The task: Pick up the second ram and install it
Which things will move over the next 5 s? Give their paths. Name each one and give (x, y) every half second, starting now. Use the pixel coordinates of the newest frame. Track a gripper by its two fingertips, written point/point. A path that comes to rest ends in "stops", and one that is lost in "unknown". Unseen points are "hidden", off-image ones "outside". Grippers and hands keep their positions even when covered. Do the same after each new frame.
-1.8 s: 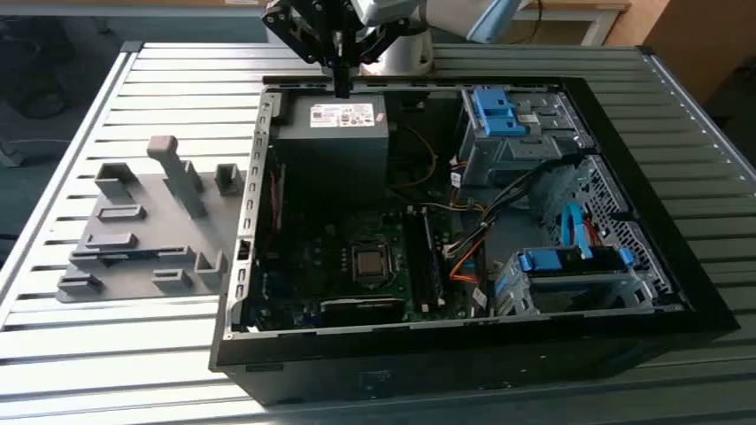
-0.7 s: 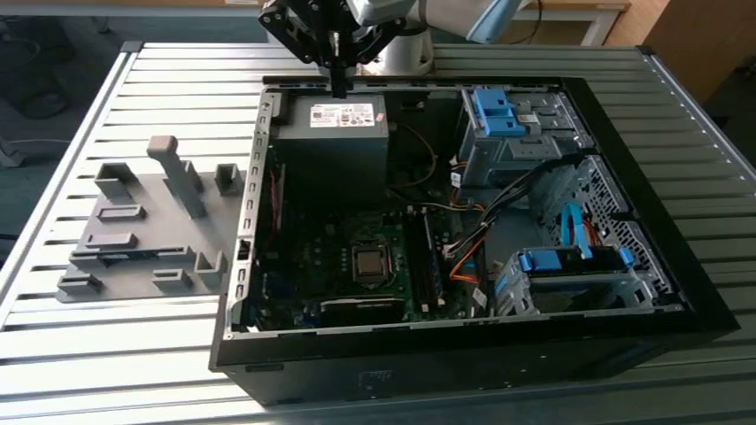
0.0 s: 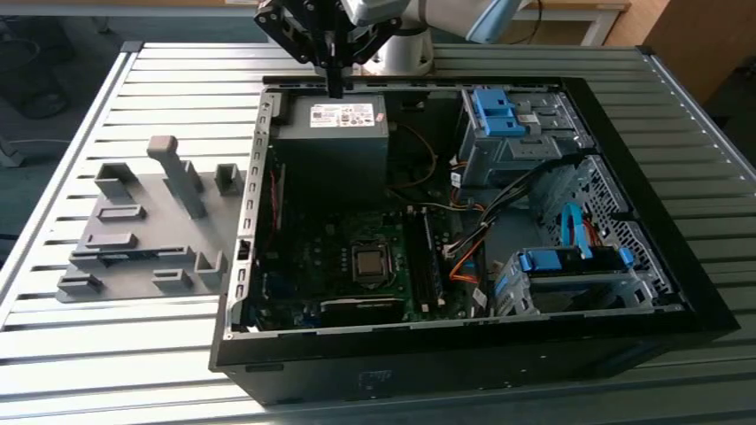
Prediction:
gripper: (338, 97)/(338, 97) (335, 97)/(334, 97) (333, 98)/(332, 98) (331, 98)/(331, 98) (329, 98)/(329, 98) (327, 98)/(327, 98) (325, 98)/(325, 98) (323, 98)/(323, 98) stops

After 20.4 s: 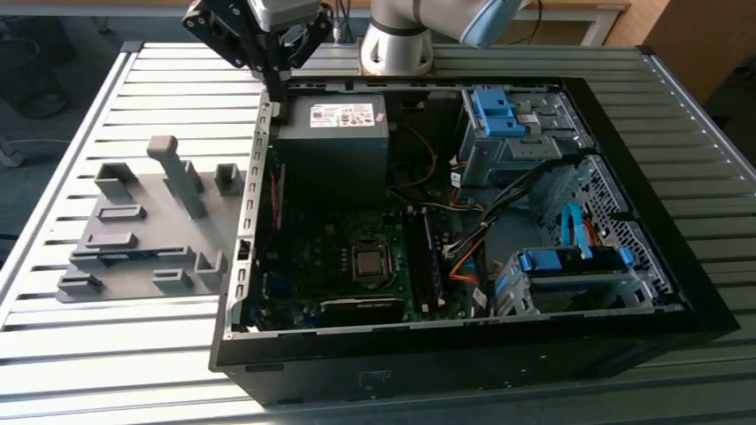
gripper: (282, 101)/(281, 101) (280, 101)/(280, 101) (279, 101)/(278, 101) (278, 101)/(277, 101) (276, 101)/(275, 101) (274, 101)/(274, 101) (270, 101)/(270, 101) (267, 102)/(267, 101) stops

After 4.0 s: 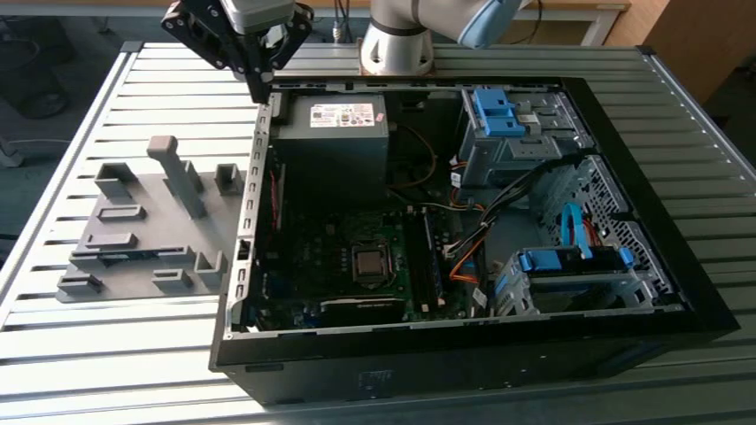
gripper: (265, 102)/(265, 102) (263, 102)/(262, 102) (261, 102)/(261, 102) (260, 102)/(259, 102) (259, 103)/(258, 103) (257, 103)/(257, 103) (255, 103)/(255, 103) (254, 103)/(253, 103) (251, 103)/(251, 103) stops

